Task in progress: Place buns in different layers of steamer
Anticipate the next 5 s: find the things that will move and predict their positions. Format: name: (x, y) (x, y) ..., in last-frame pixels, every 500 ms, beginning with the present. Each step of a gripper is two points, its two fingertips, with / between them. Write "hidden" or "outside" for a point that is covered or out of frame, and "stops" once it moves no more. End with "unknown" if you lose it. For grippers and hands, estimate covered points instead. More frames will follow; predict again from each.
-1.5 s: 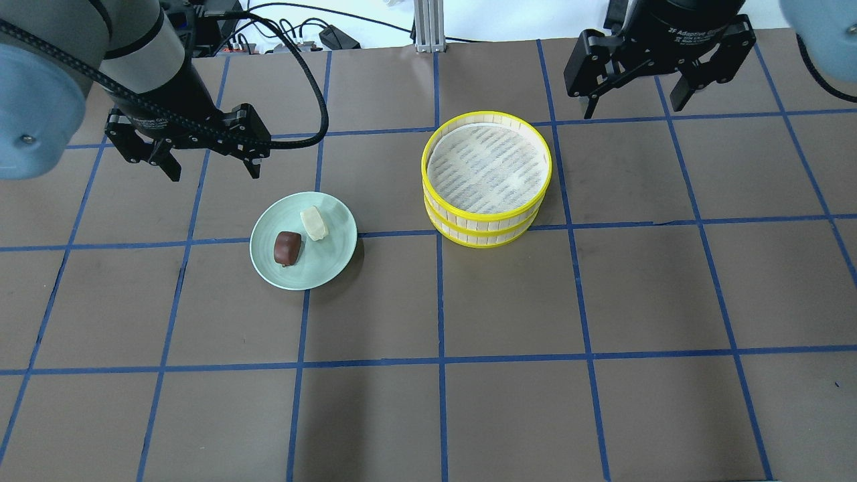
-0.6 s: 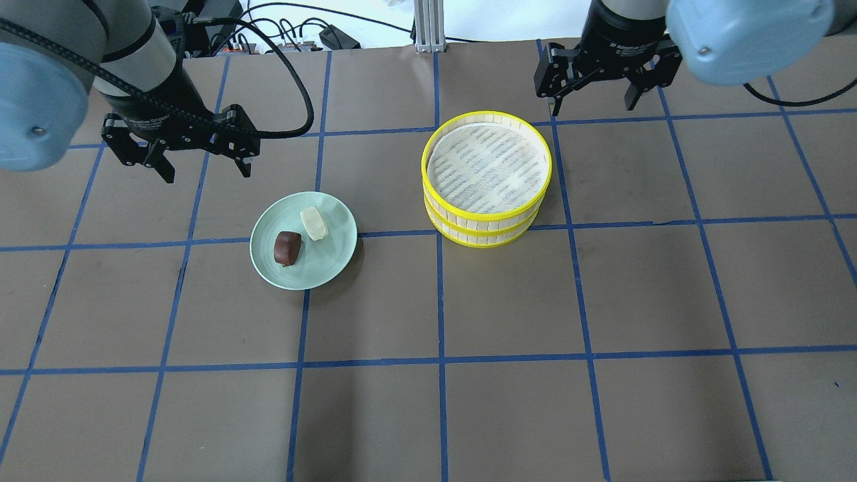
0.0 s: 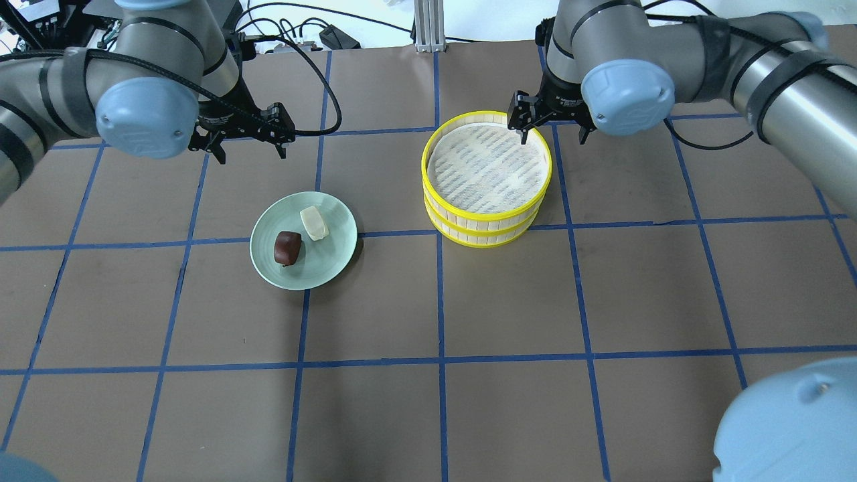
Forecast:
yellow-rimmed steamer layer: (486, 171) (486, 171) (486, 171) (483, 170) (500, 160) (563, 138) (633, 130) (654, 135) stops
white bun: (313, 222) (313, 222) (313, 222) (313, 222) (313, 222) (313, 220) (322, 199) (354, 158) (419, 153) (457, 163) (461, 171)
robot's left gripper: (227, 163)/(282, 156) (257, 187)/(304, 181) (274, 202)/(315, 193) (291, 216)/(323, 207) (299, 224)/(330, 215) (307, 225)/(325, 220) (312, 200)/(317, 199) (350, 148)/(354, 146) (417, 134)/(420, 132) (456, 155)/(460, 153) (456, 167)/(475, 156)
robot's right gripper: (527, 140)/(580, 140) (521, 160)/(571, 161) (527, 164)/(563, 165) (544, 166)/(549, 166) (557, 155)/(562, 155) (633, 121)/(639, 121) (726, 110)/(732, 109) (737, 113)/(743, 112) (733, 116)/(739, 115) stops

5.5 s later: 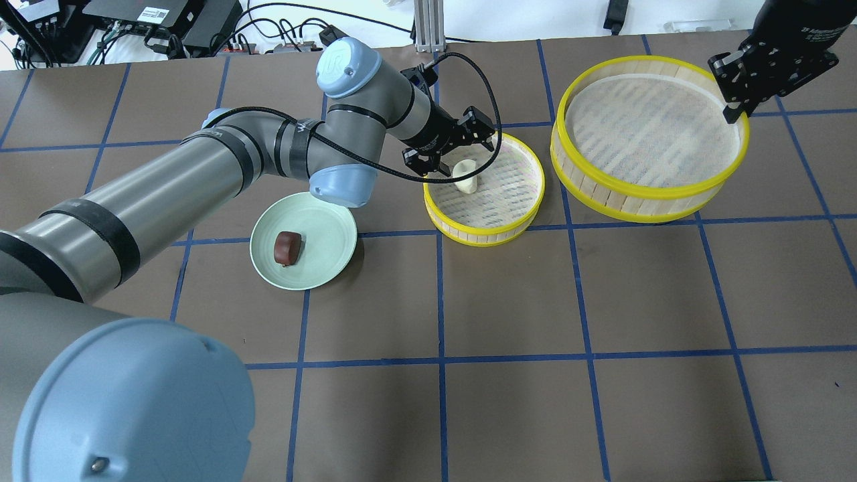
yellow-rimmed steamer layer: (649, 138) (648, 137) (624, 134) (548, 133) (495, 145) (482, 162) (481, 163) (481, 162) (487, 164) stops
white bun: (465, 175) (486, 175) (486, 175) (486, 175) hidden hidden hidden hidden hidden hidden hidden
brown bun: (287, 248) (287, 248) (287, 248) (287, 248) (287, 248) (287, 248) (287, 249) (287, 241) (299, 206) (303, 197) (304, 192)
robot's left gripper: (450, 170)/(488, 145) (442, 159)/(483, 134) (365, 161)/(411, 147) (289, 178)/(336, 177) (267, 223)/(310, 231) (271, 243)/(312, 251) (280, 247)/(307, 252) (289, 231)/(297, 233) (300, 202)/(305, 202) (305, 184)/(311, 184) (303, 184)/(308, 184)
robot's right gripper: (730, 118)/(736, 117) (729, 117)/(735, 116) (707, 116)/(713, 115) (615, 115)/(620, 114) (559, 134)/(564, 133) (544, 158)/(549, 158) stops

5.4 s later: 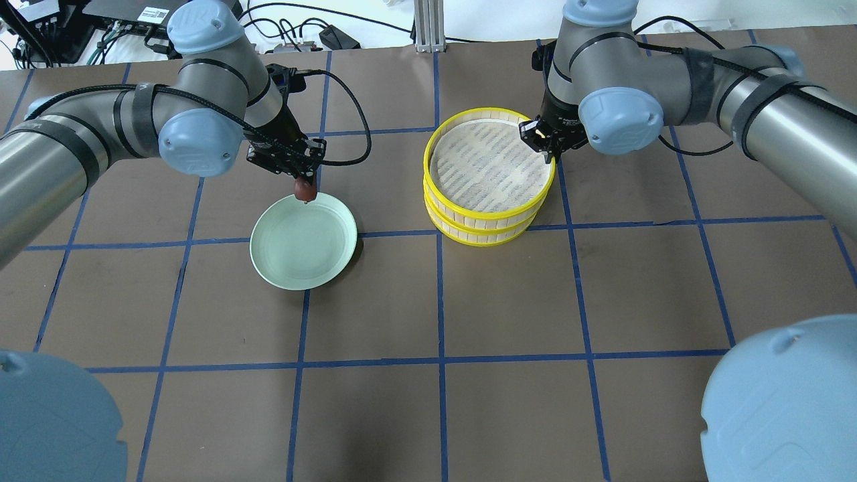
robot's left gripper: (305, 184)/(310, 183) (304, 183)/(310, 183) (301, 185)/(307, 184) (300, 185)/(306, 185) (300, 177)/(305, 177) (294, 169)/(300, 169) stops

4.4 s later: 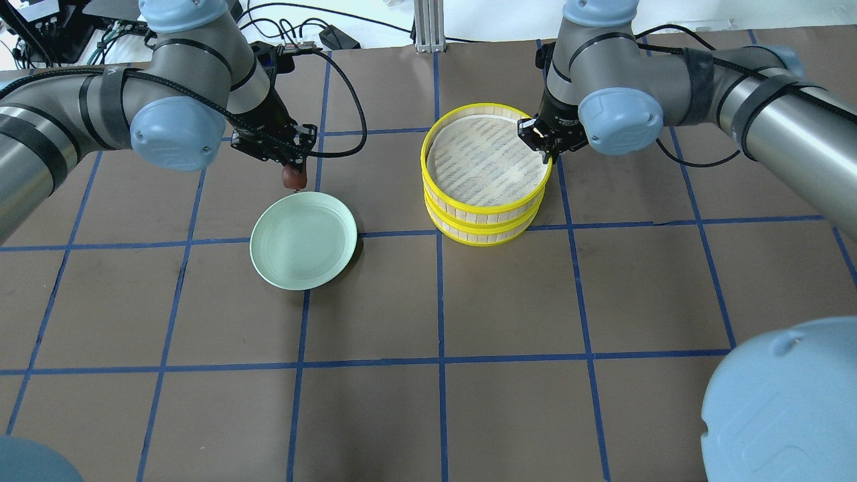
brown bun: (293, 175) (293, 175) (293, 175) (293, 175) (293, 175) (326, 148) (388, 128) (442, 133) (471, 146) stops
robot's left gripper: (294, 170)/(300, 170) (294, 170)/(300, 170) (294, 171)/(300, 170) (294, 171)/(300, 170) (294, 171)/(300, 170) (316, 146)/(322, 145) (407, 109)/(414, 108) (455, 125)/(461, 124) (466, 140)/(482, 138) (450, 141)/(497, 130) (448, 138)/(497, 126)
robot's right gripper: (548, 160)/(552, 160) (548, 163)/(552, 163) (548, 163)/(552, 164) (547, 164)/(554, 164) (534, 151)/(576, 153) (559, 125)/(621, 122) (578, 119)/(650, 114) stops

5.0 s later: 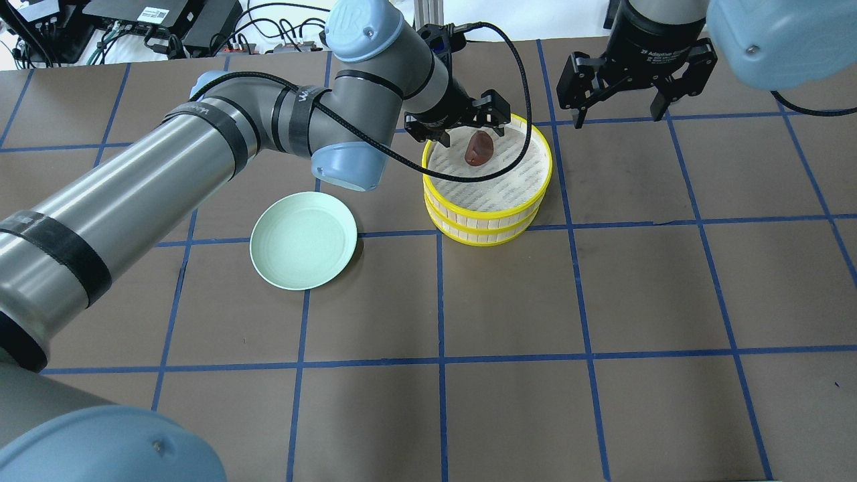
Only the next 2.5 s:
robot's left gripper: (448, 138)/(497, 126) (380, 127)/(432, 119) (268, 128)/(328, 119) (219, 154)/(286, 146) (209, 163)/(278, 154) (211, 169)/(280, 160)

